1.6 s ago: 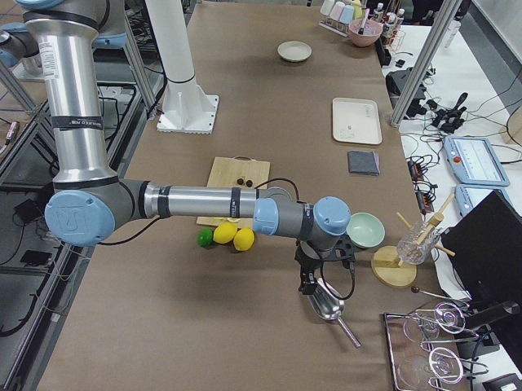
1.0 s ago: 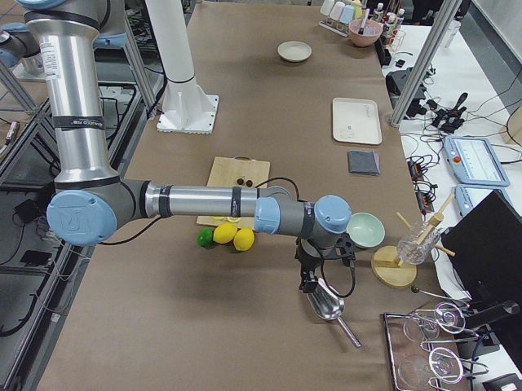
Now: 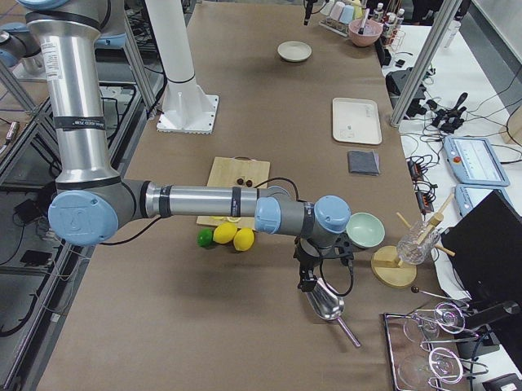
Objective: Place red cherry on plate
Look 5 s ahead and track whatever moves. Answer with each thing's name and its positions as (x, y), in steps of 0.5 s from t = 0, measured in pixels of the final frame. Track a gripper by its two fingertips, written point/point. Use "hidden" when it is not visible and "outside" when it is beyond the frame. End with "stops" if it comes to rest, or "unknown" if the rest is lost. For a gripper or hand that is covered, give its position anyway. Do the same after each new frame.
round cream plate: (294, 51) (294, 51) (294, 51) (296, 52) (297, 53) (300, 54) (312, 54) (309, 71) (300, 94) (295, 106) (292, 114)
left gripper: (305, 292)/(308, 288) (305, 291)/(308, 287) (305, 291)/(308, 287) (306, 290)/(308, 286) (307, 289)/(309, 285) (309, 287)/(310, 283) (311, 283)/(313, 279) (312, 280)/(314, 275) (314, 276)/(315, 272) stops
right gripper: (305, 25)/(307, 24) (303, 34)/(304, 32) (300, 42)/(301, 40) (299, 45)/(300, 43) (299, 45)/(300, 43) (300, 46)/(301, 43) (308, 46)/(309, 43) (303, 61)/(304, 58) (293, 82)/(294, 79) (288, 94)/(289, 90) (285, 101)/(286, 98)

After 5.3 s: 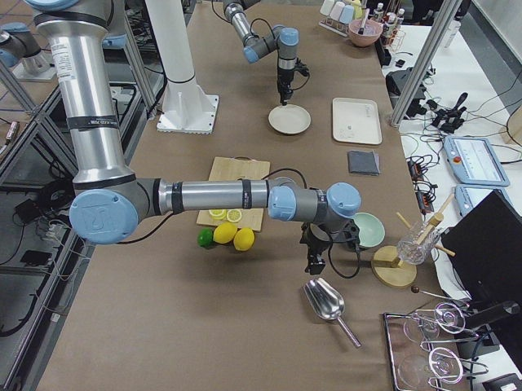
dark red cherry: (240, 182) hidden hidden hidden hidden hidden hidden (240, 182) (240, 182) (242, 180) (254, 165)
dark red cherry: hidden hidden hidden hidden hidden hidden hidden (249, 183) (249, 183) (251, 181) (263, 166)
left gripper: (314, 275)/(316, 270) (313, 272)/(315, 268) (312, 269)/(314, 265) (310, 265)/(312, 260) (303, 255)/(305, 251) (284, 231)/(286, 227) (265, 207)/(267, 203) (253, 193)/(254, 189) (249, 191)/(251, 187) (251, 186)/(252, 182) (263, 169)/(265, 166)
right gripper: (283, 106)/(284, 103) (297, 69)/(299, 66) (312, 32)/(313, 29) (305, 20)/(307, 17) (300, 11)/(302, 9) stops

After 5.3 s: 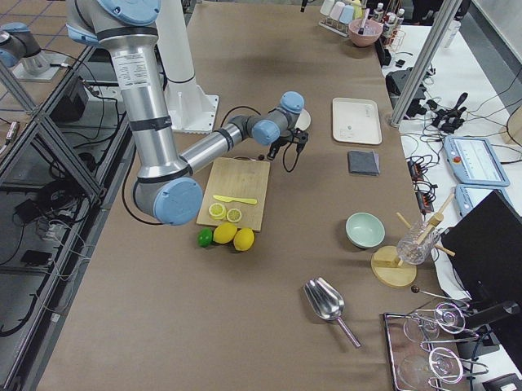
dark red cherry: (261, 157) (288, 122) (289, 117) (285, 118) (281, 118) hidden hidden (281, 118) stops
dark red cherry: (270, 158) (297, 122) (297, 118) (293, 119) (288, 121) hidden hidden (288, 121) stops
left gripper: (270, 160)/(272, 156) (297, 125)/(299, 121) (297, 121)/(299, 117) (293, 122)/(294, 119) (288, 123)/(290, 120) (296, 148)/(299, 144) (301, 182)/(303, 178) (295, 241)/(298, 237) (297, 275)/(299, 270) (299, 300)/(302, 295) (301, 301)/(303, 296)

